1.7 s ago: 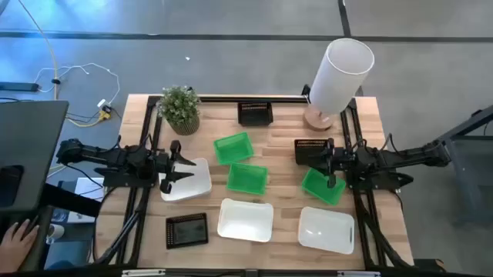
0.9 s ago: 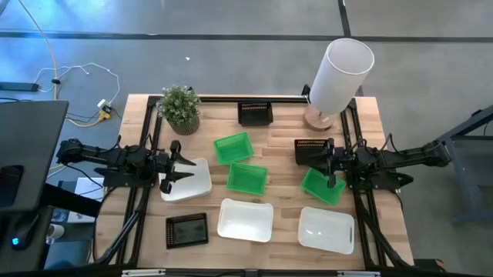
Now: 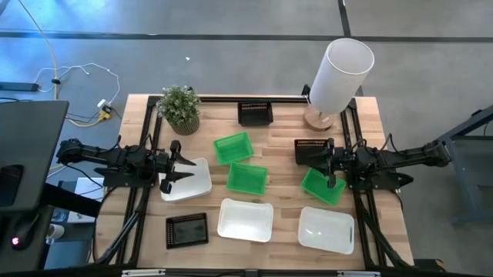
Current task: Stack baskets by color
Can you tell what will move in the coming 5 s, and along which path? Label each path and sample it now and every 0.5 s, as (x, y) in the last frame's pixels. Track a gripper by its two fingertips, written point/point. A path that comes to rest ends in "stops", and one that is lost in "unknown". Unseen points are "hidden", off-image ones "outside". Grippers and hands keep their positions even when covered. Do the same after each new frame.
robot's left gripper: (196, 166)/(194, 175) (196, 166)/(194, 175) (196, 166)/(194, 175) (196, 165)/(195, 173) (196, 164)/(195, 172) (195, 162)/(193, 170) (193, 148)/(193, 157) (202, 139)/(204, 148) (215, 143)/(217, 152) (220, 154)/(222, 162) (223, 158)/(225, 165)

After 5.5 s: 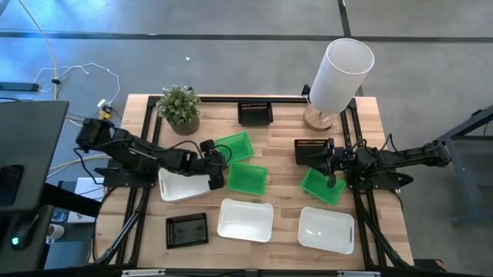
green plastic basket: (233, 148) (233, 146) (233, 144) (234, 142) (241, 137) (250, 147) (252, 170) (249, 178) stops
robot's left gripper: (225, 159)/(226, 166) (223, 157)/(224, 164) (224, 160)/(224, 161) (228, 157)/(228, 157) (236, 150)/(236, 150) (242, 162)/(242, 162) (240, 184)/(240, 184) (234, 187)/(234, 187) (236, 187)/(236, 187) (239, 186)/(239, 187) (241, 184)/(239, 191)

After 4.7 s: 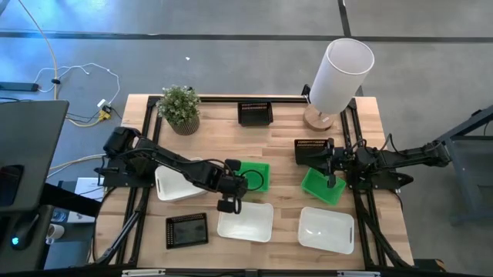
robot's left gripper: (239, 186)/(239, 189) (243, 183)/(242, 191) (239, 168)/(238, 176) (234, 172)/(235, 179) (227, 164)/(228, 171) (218, 158)/(219, 166) stops
robot's right gripper: (306, 164)/(306, 158) (306, 164)/(306, 158) (306, 164)/(306, 158) (306, 164)/(306, 158) (312, 146)/(313, 140) (320, 130)/(322, 124) (309, 142)/(311, 136) (302, 157)/(304, 151) (300, 166)/(301, 160) stops

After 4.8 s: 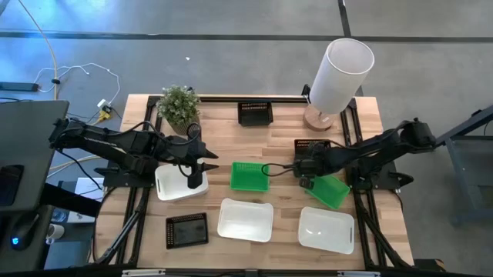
black plastic basket: (313, 152) (306, 149) (298, 142) (283, 111) (273, 83) (265, 91) (257, 100) (255, 105) (254, 110) stops
robot's left gripper: (218, 158)/(218, 166) (218, 158)/(219, 166) (215, 153)/(216, 161) (211, 147)/(213, 154) (210, 147)/(212, 155) (209, 147)/(211, 155) (206, 149)/(208, 156) stops
robot's right gripper: (302, 168)/(303, 162) (301, 165)/(301, 165) (283, 153)/(283, 153) (266, 124)/(266, 124) (260, 82)/(260, 82) (252, 84)/(252, 84) (249, 109)/(249, 109) (247, 118)/(247, 118) stops

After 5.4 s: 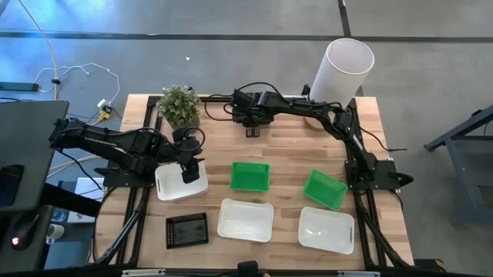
robot's right gripper: (247, 121)/(247, 116) (245, 123)/(245, 118) (259, 134)/(259, 129) (269, 140)/(269, 134) (272, 140)/(273, 134) (291, 143)/(292, 138) (311, 163)/(313, 158) (320, 183)/(322, 177) (330, 197)/(332, 191) (328, 210)/(329, 204) (323, 214)/(324, 208)

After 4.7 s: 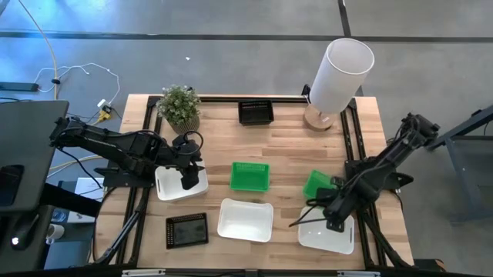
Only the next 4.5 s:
white plastic basket: (326, 230) (326, 232) (326, 233) (324, 235) (320, 232) (308, 217) (296, 202) (282, 193) (269, 196) (259, 204)
robot's right gripper: (326, 212)/(326, 206) (323, 215)/(324, 209) (322, 216)/(322, 214) (322, 217)/(323, 217) (320, 213)/(320, 213) (313, 206)/(313, 206) (300, 186)/(300, 186) (282, 173)/(282, 173) (269, 177)/(269, 177) (256, 189)/(256, 189)

